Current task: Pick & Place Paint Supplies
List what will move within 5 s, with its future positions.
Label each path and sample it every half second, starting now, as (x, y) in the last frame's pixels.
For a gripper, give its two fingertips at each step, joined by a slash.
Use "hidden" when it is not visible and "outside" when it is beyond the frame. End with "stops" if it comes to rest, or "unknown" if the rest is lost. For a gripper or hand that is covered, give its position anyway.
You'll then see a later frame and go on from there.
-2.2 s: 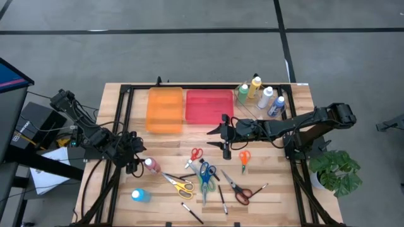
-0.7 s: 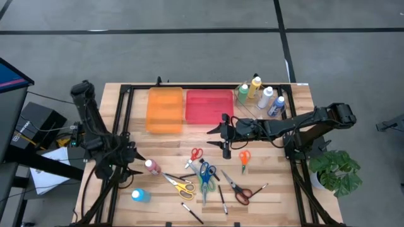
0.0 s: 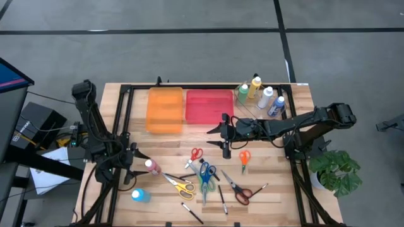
pink paint bottle: (153, 166) (153, 166) (154, 166) (155, 162) (165, 158) (173, 148) (179, 145) (182, 146) stops
robot's left gripper: (150, 160)/(148, 173) (153, 160)/(152, 173) (156, 159)/(155, 172) (158, 157)/(158, 167) (168, 153)/(167, 163) (177, 141)/(176, 151) (182, 140)/(181, 150) (186, 142)/(184, 152) stops
robot's right gripper: (207, 142)/(207, 134) (207, 142)/(207, 134) (207, 142)/(207, 134) (206, 141)/(206, 133) (206, 141)/(206, 133) (205, 139)/(205, 128) (200, 136)/(200, 124) (186, 146)/(184, 134) (183, 149)/(181, 137) (180, 150)/(178, 138) (180, 150)/(177, 140)

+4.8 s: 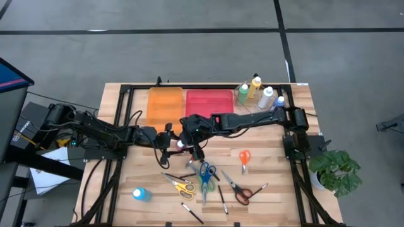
pink paint bottle: (183, 146) (184, 147) (185, 147) (198, 142) (219, 131) (245, 109) (254, 100) (252, 103) stops
robot's left gripper: (186, 142)/(184, 152) (186, 142)/(184, 152) (186, 142)/(184, 153) (182, 137)/(180, 153) (175, 134)/(172, 150) stops
robot's right gripper: (181, 151)/(178, 139) (180, 149)/(178, 142) (180, 148)/(179, 143) (191, 142)/(190, 137) (217, 132)/(216, 127) (247, 100)/(250, 97) (257, 93)/(262, 91) (252, 98)/(256, 96) (249, 99)/(254, 97) stops

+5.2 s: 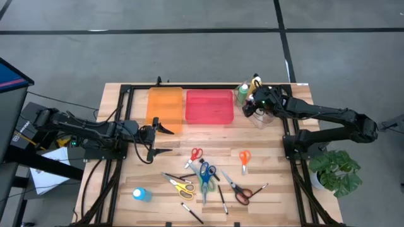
light blue paint bottle: (142, 194) (142, 194) (142, 194) (142, 194) (142, 194) (144, 193) (147, 191) (151, 189) (155, 184) (157, 180) (158, 173)
robot's left gripper: (174, 135)/(172, 150) (168, 138)/(164, 154) (148, 160)/(143, 174) (130, 169)/(129, 181) (129, 181)/(126, 194) (135, 184)/(131, 198) (143, 183)/(140, 197) (150, 179)/(149, 194) (155, 177)/(156, 192) (158, 171)/(160, 185) (160, 166)/(164, 179)
robot's right gripper: (245, 100)/(253, 95) (244, 98)/(252, 93) (243, 99)/(251, 93) (242, 100)/(249, 94) (241, 101)/(249, 94) (241, 101)/(249, 94) (241, 101)/(249, 94) (241, 102)/(248, 95) (230, 110)/(236, 101) (207, 137)/(209, 126) (183, 155)/(181, 144)

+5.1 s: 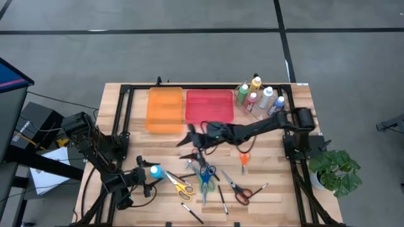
light blue paint bottle: (158, 172) (158, 172) (158, 171) (158, 171) (158, 171) (159, 172) (160, 172) (166, 167) (175, 156) (195, 142) (223, 125)
thin black paintbrush: (179, 178) (180, 178) (180, 178) (180, 178) (180, 178) (180, 178) (180, 178) (181, 175) (185, 176) (189, 178) (191, 178)
robot's right gripper: (179, 159)/(176, 148) (164, 173)/(158, 163) (155, 175)/(150, 165) (154, 175)/(150, 166) (154, 174)/(150, 167) (154, 173)/(151, 168) (156, 171)/(154, 167) (162, 166)/(159, 161) (168, 156)/(166, 152) (186, 142)/(184, 138) (225, 118)/(227, 113)

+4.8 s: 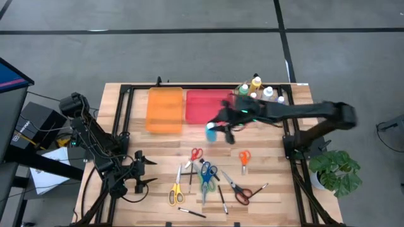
light blue paint bottle: (211, 132) (241, 114) (260, 105) (263, 105) (263, 108) (262, 111) (261, 113) stops
robot's left gripper: (157, 165)/(157, 179) (157, 165)/(158, 178) (157, 164)/(158, 178) (158, 164)/(158, 178) (158, 163)/(158, 177) (158, 163)/(159, 177) (158, 163)/(159, 176) (158, 163)/(159, 176) (157, 157)/(159, 171) (162, 162)/(158, 177) (157, 158)/(150, 174)
robot's right gripper: (209, 129)/(209, 124) (243, 103)/(247, 99) (264, 96)/(268, 94) (262, 100)/(266, 98) (261, 104)/(265, 102) (261, 104)/(266, 102) (259, 106)/(265, 103) (258, 108)/(264, 105) (255, 101)/(263, 96) (250, 110)/(257, 103) (234, 142)/(238, 132)

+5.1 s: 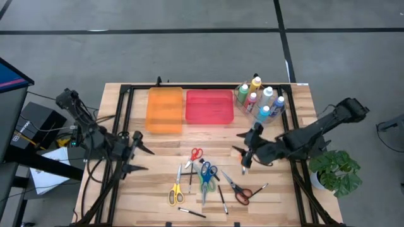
thin black paintbrush: (257, 192) (257, 192) (257, 192) (257, 192) (257, 192) (257, 192) (257, 192) (257, 192) (256, 189) (254, 183) (245, 172)
black and red scissors: (239, 190) (239, 190) (239, 190) (239, 190) (239, 190) (239, 190) (239, 190) (239, 190) (236, 188) (232, 185) (229, 183)
robot's left gripper: (153, 154)/(147, 168) (146, 151)/(144, 155) (147, 155)/(147, 155) stops
robot's right gripper: (232, 146)/(236, 136) (244, 176)/(246, 166) (265, 185)/(265, 174) (272, 189)/(269, 178) (266, 189)/(264, 181) (268, 190)/(266, 182) (269, 188)/(267, 181) (267, 186)/(267, 183) (267, 184)/(267, 184) (266, 186)/(266, 186) (270, 180)/(270, 180)

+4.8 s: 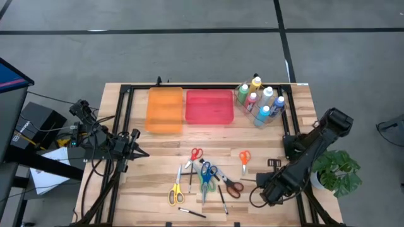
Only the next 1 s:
thin black paintbrush: (253, 180) (233, 158) (213, 136)
robot's right gripper: (270, 182)/(270, 182) (257, 167)/(257, 167) (227, 141)/(227, 141)

